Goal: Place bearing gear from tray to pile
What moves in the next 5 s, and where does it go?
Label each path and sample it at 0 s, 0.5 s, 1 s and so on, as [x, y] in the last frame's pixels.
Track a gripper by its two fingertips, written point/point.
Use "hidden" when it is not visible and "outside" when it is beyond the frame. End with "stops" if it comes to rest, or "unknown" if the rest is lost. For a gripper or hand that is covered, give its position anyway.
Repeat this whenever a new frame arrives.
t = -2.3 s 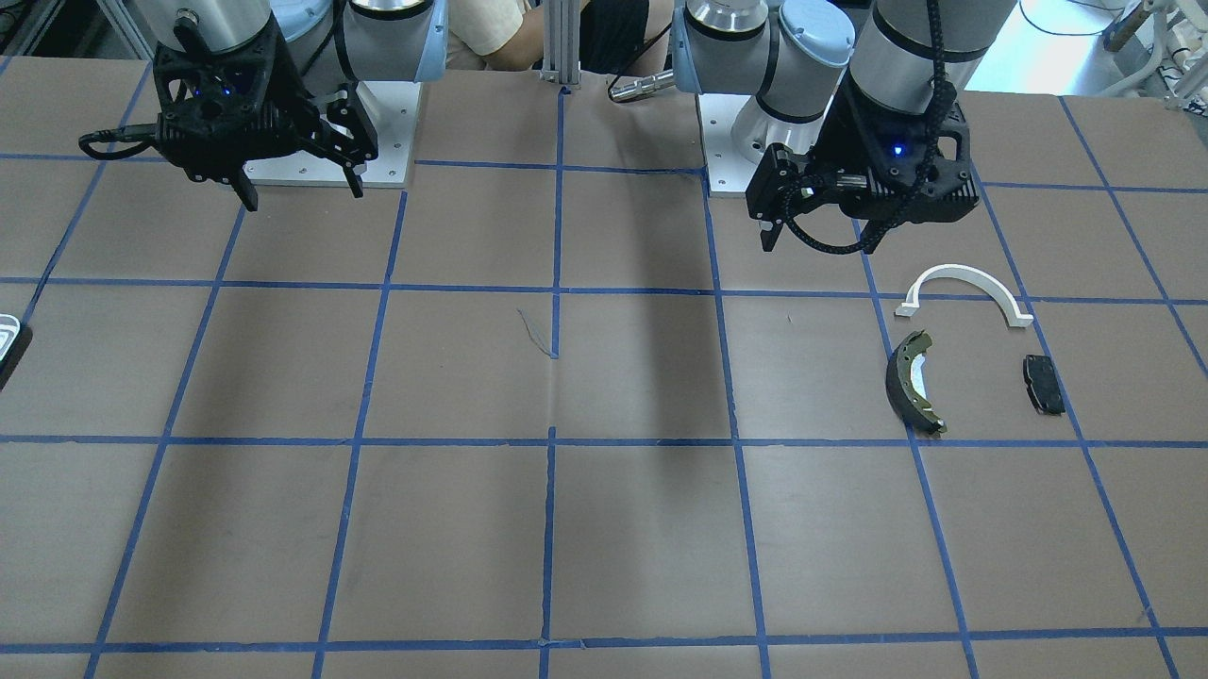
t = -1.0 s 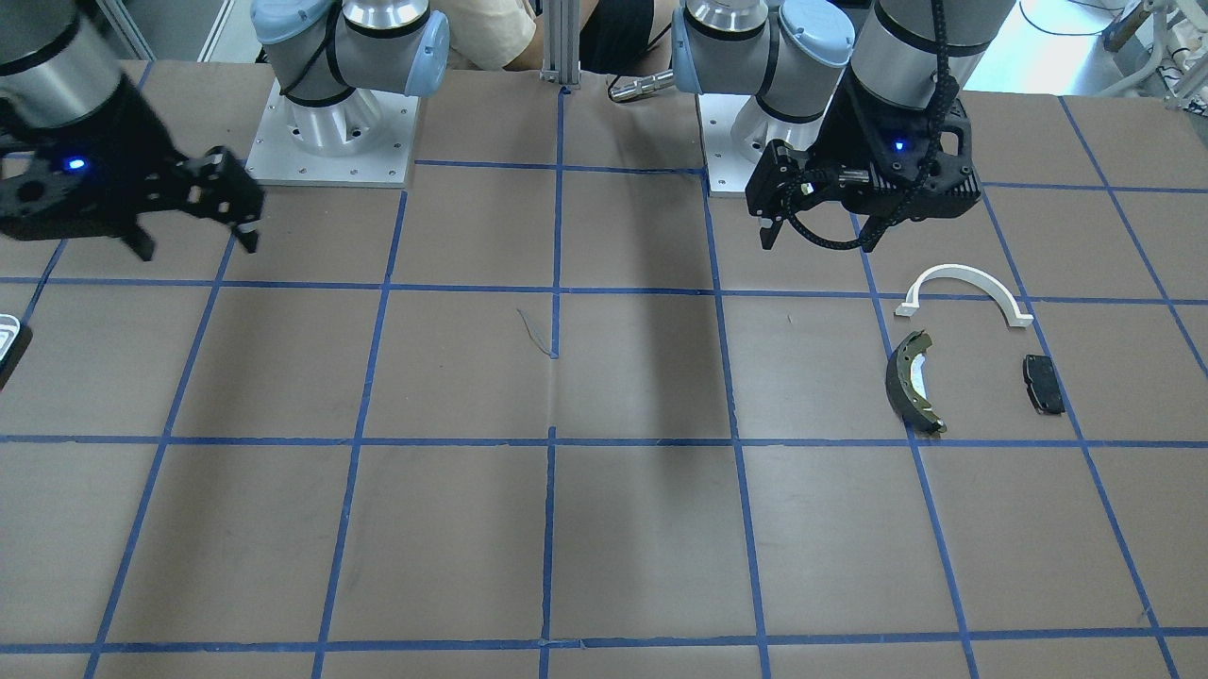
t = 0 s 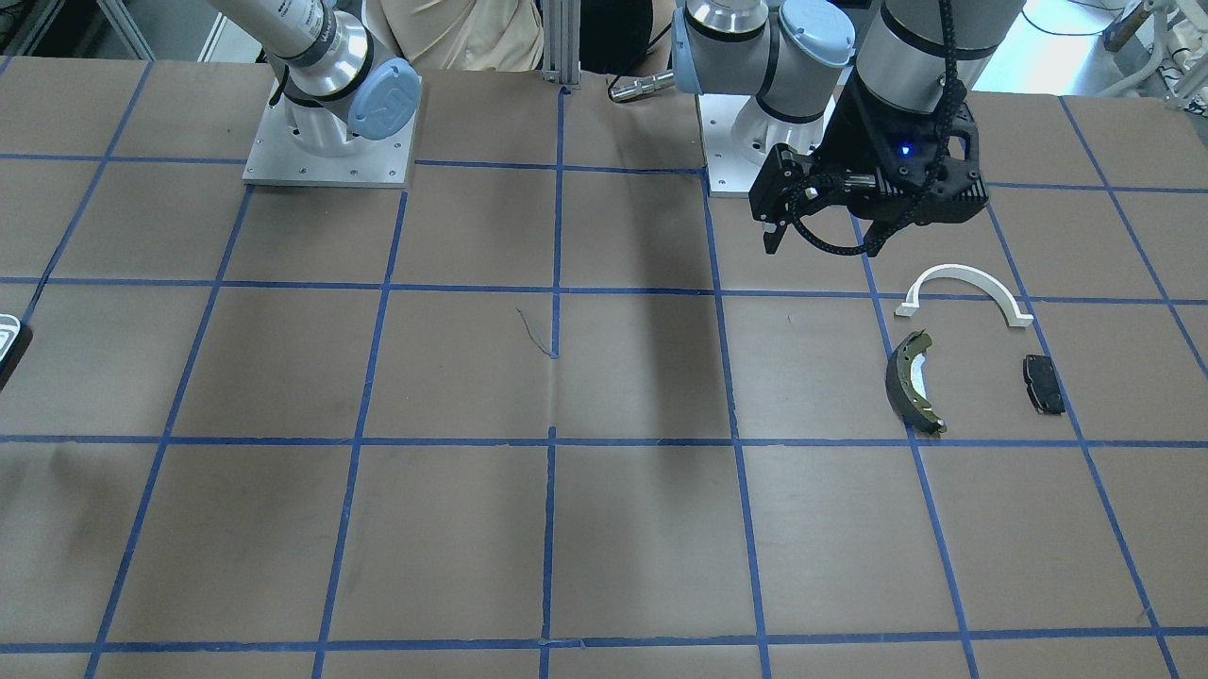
robot's right gripper: outside outside outside outside outside outside outside [129, 402]/[116, 403] [412, 389]/[400, 389] [561, 388]/[550, 387] [602, 389]/[592, 388]

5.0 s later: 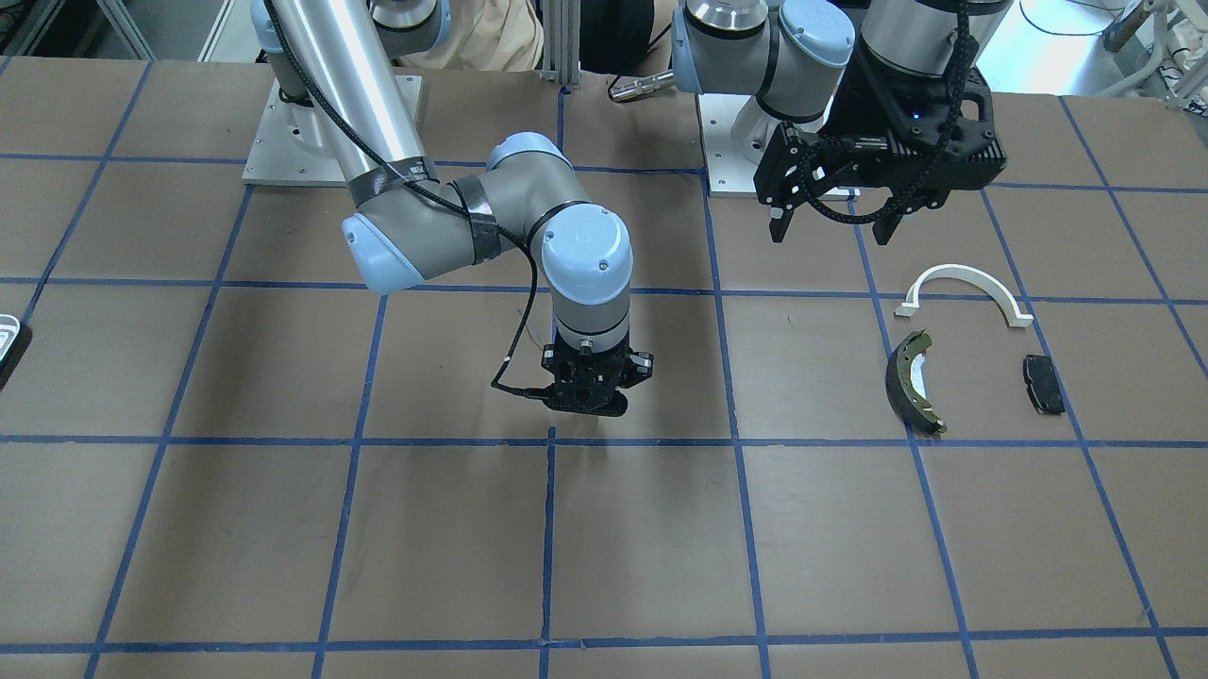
robot's left gripper: [873, 240]/[779, 237] [861, 258]/[769, 256] [734, 346]/[656, 347] [659, 380]/[593, 378] [649, 389]/[586, 388] [647, 405]/[590, 404] [634, 411]/[601, 411] [634, 414]/[618, 414] [742, 413]/[724, 414] [908, 395]/[889, 395] [1014, 392]/[997, 390]
robot's right gripper: [603, 389]/[592, 388] [558, 414]/[498, 408] [319, 423]/[239, 414] [45, 405]/outside outside outside outside outside outside outside outside

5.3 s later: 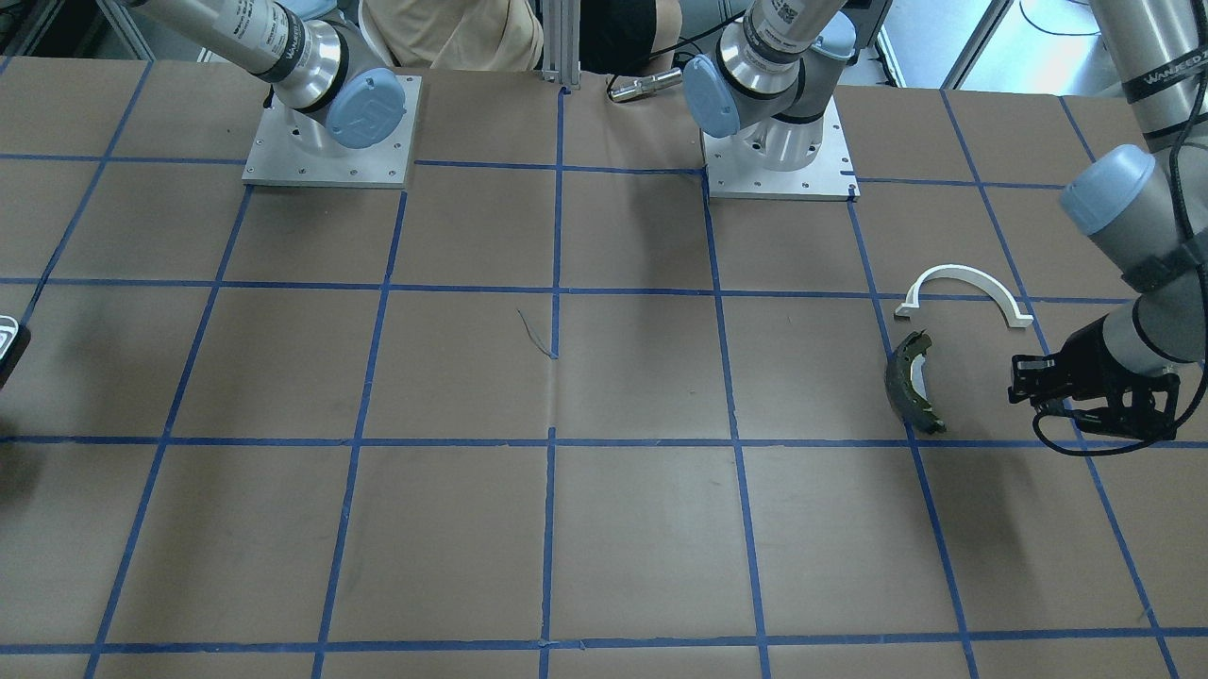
robot's left gripper: [1026, 403]/[1010, 401] [1006, 396]/[988, 394] [1042, 404]/[983, 394] [1067, 390]/[996, 373] [1010, 316]/[929, 310] [932, 231]/[845, 236] [870, 242]/[782, 242] [839, 263]/[755, 263] [724, 315]/[646, 314] [638, 356]/[568, 360] [601, 371]/[536, 374]
robot's right gripper: outside outside [27, 435]/[0, 440] [282, 428]/[258, 428] [482, 398]/[461, 395] [572, 374]/[551, 371] [580, 388]/[535, 381] [480, 401]/[403, 392] [364, 308]/[274, 300] [349, 237]/[251, 241] [341, 243]/[242, 248]

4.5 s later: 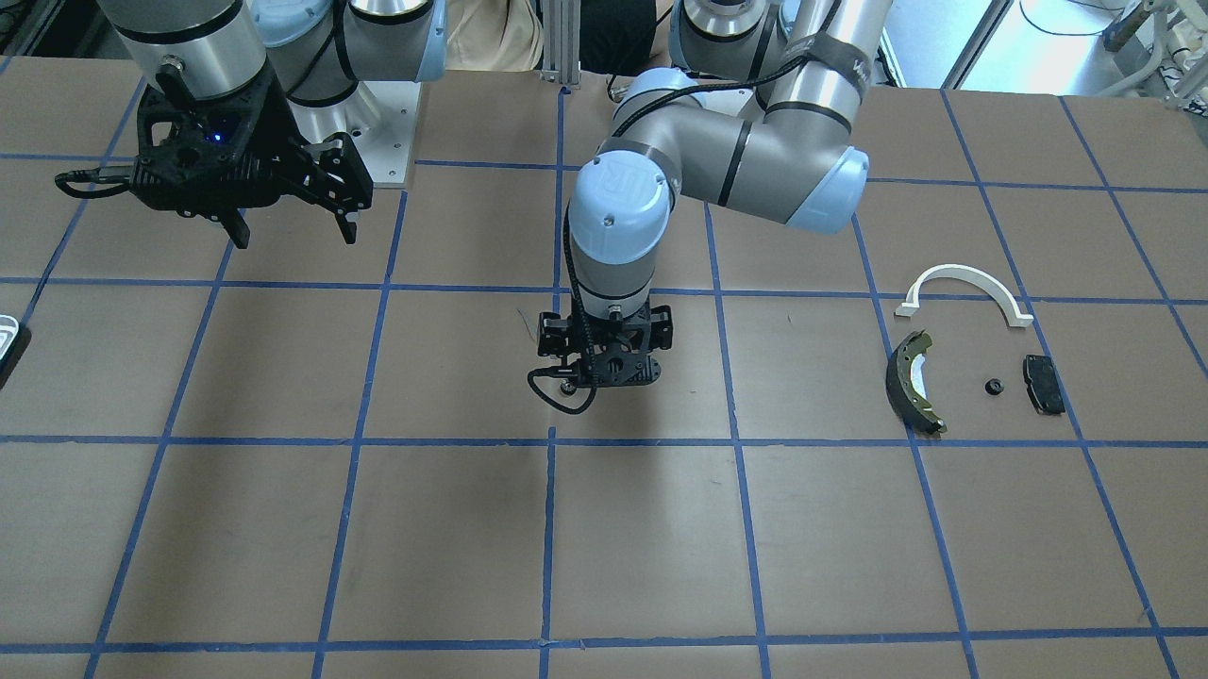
robot's left gripper: [641, 355]/[570, 359] [601, 371]/[537, 374] [597, 374]/[536, 376] [588, 389]/[535, 390] [580, 389]/[554, 389] [584, 389]/[564, 390] [640, 389]/[617, 389] [795, 359]/[770, 359] [932, 360]/[909, 359] [977, 390]/[955, 387] [980, 391]/[959, 388]
robot's right gripper: [349, 237]/[252, 240] [341, 243]/[242, 248] [325, 250]/[227, 253] [325, 255]/[230, 257] [314, 249]/[215, 251] stops

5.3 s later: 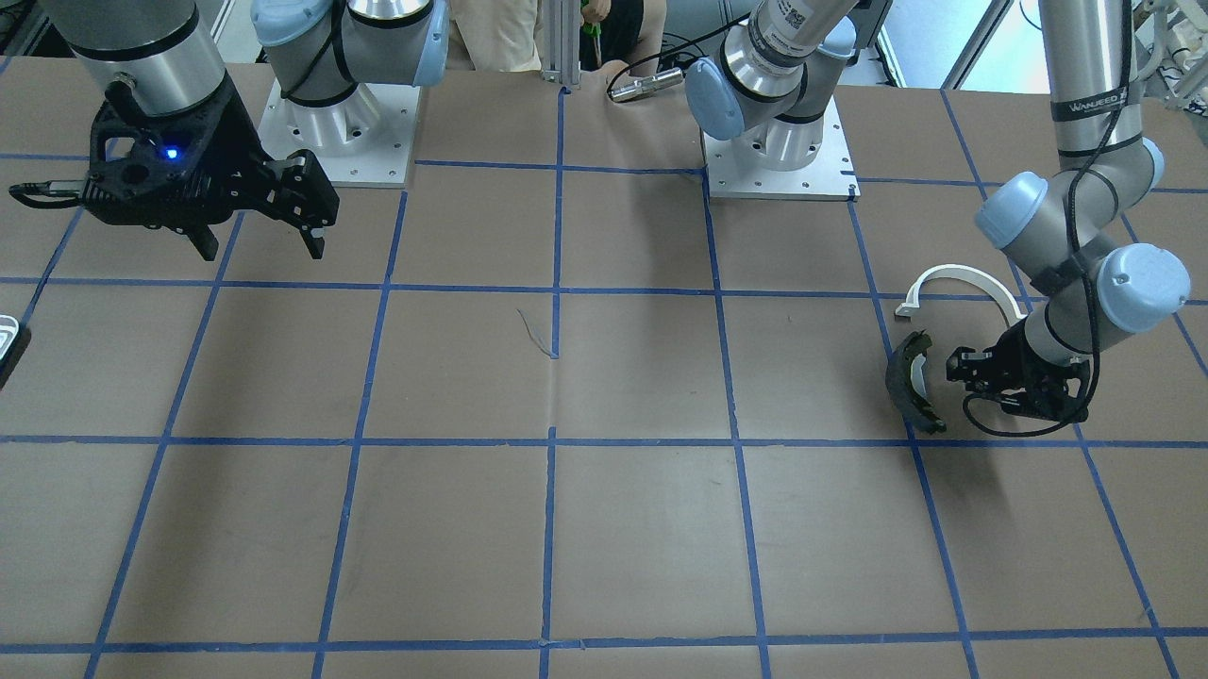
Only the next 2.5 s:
robot's left gripper: [982, 390]/[961, 387] [1020, 390]/[958, 382] [1064, 362]/[991, 351] [993, 285]/[907, 280] [862, 236]/[772, 232] [856, 237]/[765, 230]

